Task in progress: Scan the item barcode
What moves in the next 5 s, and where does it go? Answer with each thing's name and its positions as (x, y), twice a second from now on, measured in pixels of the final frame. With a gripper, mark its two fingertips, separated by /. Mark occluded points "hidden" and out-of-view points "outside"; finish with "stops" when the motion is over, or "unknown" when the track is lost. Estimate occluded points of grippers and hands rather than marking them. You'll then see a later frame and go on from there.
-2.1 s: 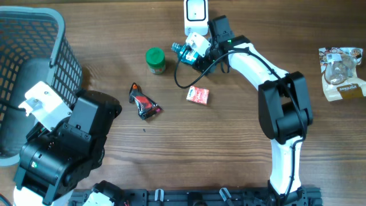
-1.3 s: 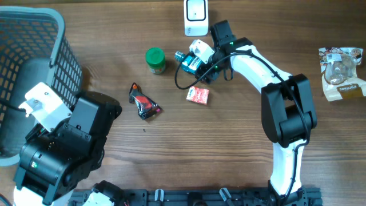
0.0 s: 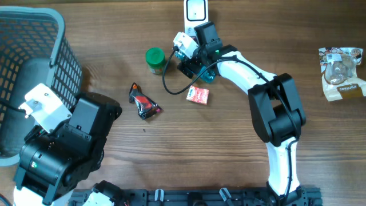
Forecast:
blue mouthwash bottle: (197, 67) (200, 66) (198, 68) (197, 68) (198, 60) (200, 53) (200, 42) (198, 28) (201, 22) (202, 22) (201, 19)
robot's left gripper: (39, 126)/(73, 98) (39, 126)/(73, 98) (39, 126)/(73, 98) (39, 126)/(73, 98) (39, 126)/(73, 98) (39, 126)/(73, 98) (39, 126)/(73, 98) (40, 124)/(74, 96) (40, 124)/(74, 95) (48, 118)/(82, 92) (49, 118)/(83, 92)
robot's right gripper: (179, 67)/(192, 47) (187, 70)/(201, 52) (182, 74)/(193, 57) (183, 70)/(192, 57) (184, 70)/(194, 57) (186, 59)/(197, 45) (187, 28)/(201, 14) (185, 18)/(201, 6) (188, 7)/outside (190, 12)/(207, 7) (190, 4)/(208, 3)

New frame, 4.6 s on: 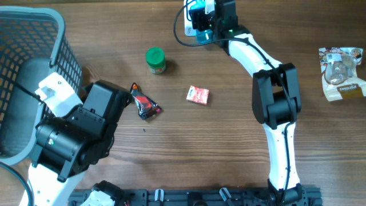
blue mouthwash bottle: (202, 22) (200, 18) (198, 19) (195, 24) (215, 26) (264, 31) (312, 37) (331, 57) (325, 71) (326, 77) (326, 78)
robot's left gripper: (48, 118)/(82, 92) (49, 118)/(83, 92) (50, 118)/(84, 92) (50, 118)/(84, 92) (50, 118)/(84, 92) (50, 118)/(84, 92) (51, 116)/(84, 89) (55, 116)/(88, 90) (77, 113)/(108, 89) (96, 117)/(126, 94) (98, 117)/(127, 95)
robot's right gripper: (191, 11)/(208, 7) (190, 4)/(207, 4) (190, 5)/(206, 7) (184, 15)/(202, 11) (184, 13)/(201, 8) (189, 7)/(208, 2) (303, 6)/(329, 11) (328, 41)/(352, 51) (318, 60)/(340, 67) (325, 73)/(346, 79) (324, 72)/(345, 79)

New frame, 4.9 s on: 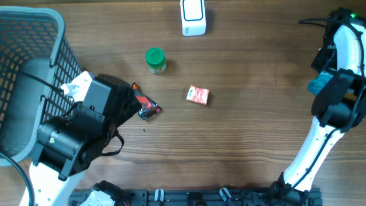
blue mouthwash bottle: (325, 77) (328, 82) (325, 79) (290, 60) (233, 30) (214, 22) (205, 19) (195, 15) (193, 15) (193, 16) (197, 17)
robot's left gripper: (98, 117)/(127, 95) (100, 118)/(130, 96) (101, 118)/(130, 96) (87, 114)/(116, 91) (79, 107)/(110, 84) (77, 102)/(108, 80) stops
robot's right gripper: (324, 72)/(345, 79) (328, 81)/(351, 86) (331, 83)/(353, 87) (278, 52)/(298, 55) (217, 15)/(236, 14) (206, 2)/(224, 6) (189, 2)/(207, 4) outside (188, 6)/(207, 5) (186, 4)/(204, 2) (185, 6)/(203, 3)

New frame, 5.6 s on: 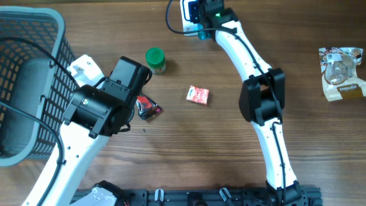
blue mouthwash bottle: (204, 18) (295, 32) (327, 69) (323, 69) hidden (322, 68) stops
green-lidded jar: (156, 60) (156, 60) (156, 60) (156, 60) (156, 60) (156, 60) (156, 60) (156, 60) (163, 66) (179, 63) (184, 58)
robot's left gripper: (79, 102)/(109, 80) (83, 98)/(112, 75) (87, 92)/(115, 68) (81, 88)/(111, 64) outside/(16, 104) outside/(23, 116) outside/(25, 118) outside/(26, 120) outside/(26, 120) outside/(27, 123) outside/(28, 124)
robot's right gripper: (195, 7)/(214, 3) (292, 18)/(312, 23) (326, 56)/(344, 65) (342, 9)/outside (165, 43)/(192, 32) (141, 58)/(163, 46) (144, 68)/(165, 56) (146, 62)/(160, 54) (153, 68)/(167, 61) (168, 54)/(184, 52) (174, 49)/(187, 53)

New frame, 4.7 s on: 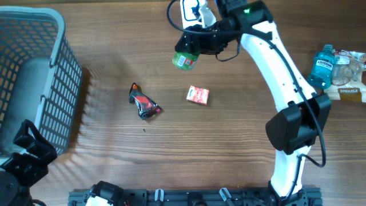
green-lidded jar: (186, 58) (182, 57) (188, 17) hidden hidden hidden (182, 3) (184, 3) (184, 3) (186, 2) hidden
robot's left gripper: outside/(27, 123) outside/(28, 124) outside/(28, 124) outside/(27, 124) outside/(23, 127) outside/(20, 128) outside/(18, 128) outside/(14, 129) stops
robot's right gripper: (177, 49)/(191, 51) (174, 49)/(186, 52) (181, 10)/(197, 2) outside outside outside (178, 2)/outside (185, 1)/outside (185, 2)/outside (186, 0)/outside outside

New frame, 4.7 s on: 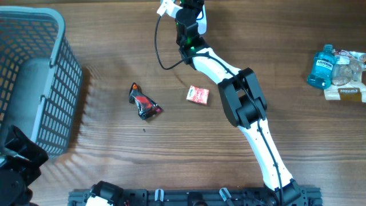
blue mouthwash bottle: (322, 68) (322, 68) (322, 68) (327, 73) (333, 77) stops
green-lidded jar: (186, 2) hidden (308, 24) (313, 35) (318, 45) stops
small red and white packet: (198, 95) (198, 95) (198, 95) (198, 95) (198, 95) (198, 95) (198, 95) (198, 96) (198, 97) (193, 104) (202, 98)
beige snack pouch: (345, 76) (345, 76) (345, 76) (351, 89) (356, 103) stops
robot's left gripper: outside/(12, 129) outside/(12, 129) outside/(12, 129) outside/(13, 129) outside/(13, 129) outside/(16, 129) outside/(35, 128) (6, 154)/(49, 127) (6, 154)/(50, 127) (6, 154)/(50, 127) (10, 153)/(53, 127)
robot's right gripper: outside outside (299, 22)/(316, 18) (328, 42)/(344, 49) (311, 26)/(336, 37) (276, 7)/(309, 15) (191, 78)/(217, 87) (184, 90)/(207, 101) (192, 92)/(209, 97) (186, 100)/(201, 104) (196, 93)/(208, 103)

